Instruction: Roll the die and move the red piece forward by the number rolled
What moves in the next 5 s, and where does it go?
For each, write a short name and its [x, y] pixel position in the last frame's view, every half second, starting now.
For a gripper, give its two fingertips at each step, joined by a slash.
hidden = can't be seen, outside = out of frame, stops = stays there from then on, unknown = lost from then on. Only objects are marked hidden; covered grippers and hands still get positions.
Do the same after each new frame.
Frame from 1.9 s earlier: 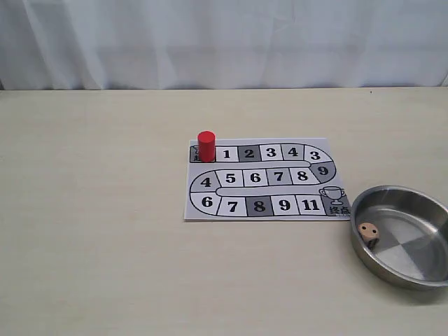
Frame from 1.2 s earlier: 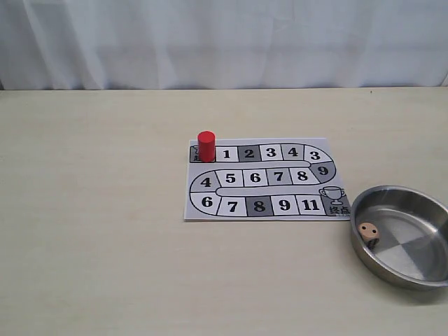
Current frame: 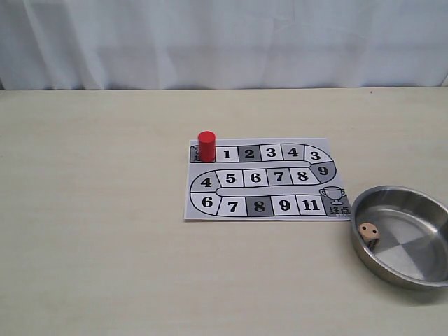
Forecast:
robot's right gripper: outside [426, 200]/outside [409, 225]/[426, 208] [399, 230]/[408, 208] [394, 233]/[406, 205] [393, 246]/[398, 216] [383, 247]/[388, 218] [365, 240]/[369, 210] [364, 249]/[367, 219] [364, 247]/[368, 223] [364, 221]/[377, 201]

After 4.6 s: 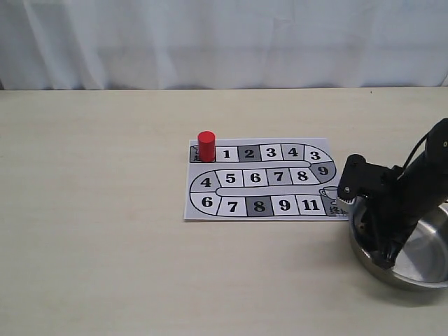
wooden die: hidden hidden [384, 150] hidden hidden hidden [355, 163] [266, 158] [198, 137] [166, 141] [166, 141]
robot's right gripper: [363, 247]/[368, 223] [366, 214]/[380, 194] [374, 169]/[398, 155] [385, 131]/[415, 124] [382, 121]/[412, 117] [417, 132]/[446, 131] [371, 145]/[396, 146] [361, 139]/[404, 140] [369, 139]/[405, 140] [386, 133]/[389, 133] [298, 123]/[301, 122]

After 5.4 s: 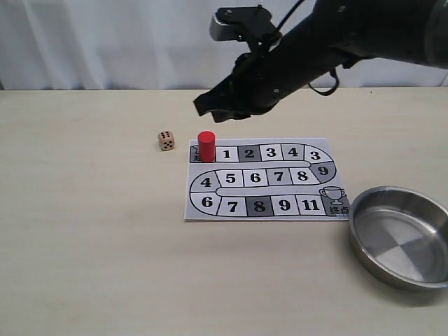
robot's right gripper: [217, 115]/[219, 115] [171, 126]/[174, 125] [157, 120]/[160, 120] [174, 138]/[176, 137] [171, 137]/[173, 136] [172, 147]/[174, 146] [172, 147]/[174, 146] [169, 131]/[171, 131] [180, 132]/[182, 131] [197, 146]/[199, 145] [206, 137]/[230, 130]

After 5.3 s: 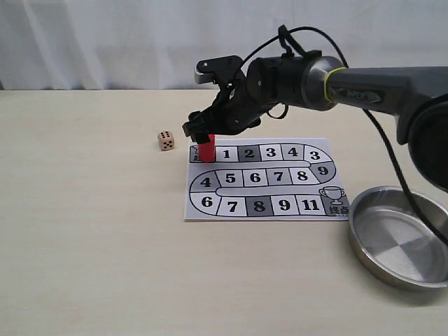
red cylindrical game piece: [206, 146] [210, 146] [214, 145] [221, 141] [234, 135] [246, 134] [259, 137] [270, 141] [280, 143] [291, 141] [314, 139]
robot's right gripper: [194, 136]/[231, 126] [195, 137]/[226, 129] [201, 140]/[219, 135] [212, 127]/[230, 122] [216, 138]/[234, 134] [234, 133]/[252, 129] [243, 136]/[260, 133] [261, 140]/[279, 138] [277, 125]/[294, 124] [279, 137]/[296, 136] [303, 122]/[321, 121]

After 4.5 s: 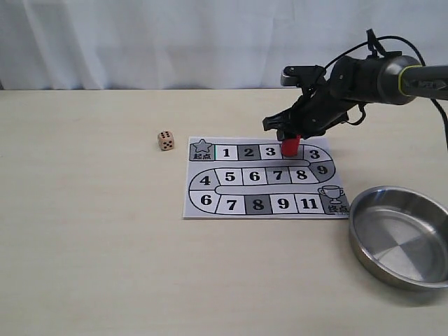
red cylindrical game piece: [291, 141] [315, 139] [324, 141] [329, 145] [326, 152] [323, 156] stops
robot's right gripper: [279, 137]/[296, 136] [304, 122]/[323, 121] [311, 141]/[329, 140] [316, 127]/[335, 126] [309, 144]/[328, 141] [311, 153]/[330, 150] [307, 144]/[338, 141] [326, 101]/[342, 99] [364, 98]/[367, 98] [411, 130]/[414, 130] outside

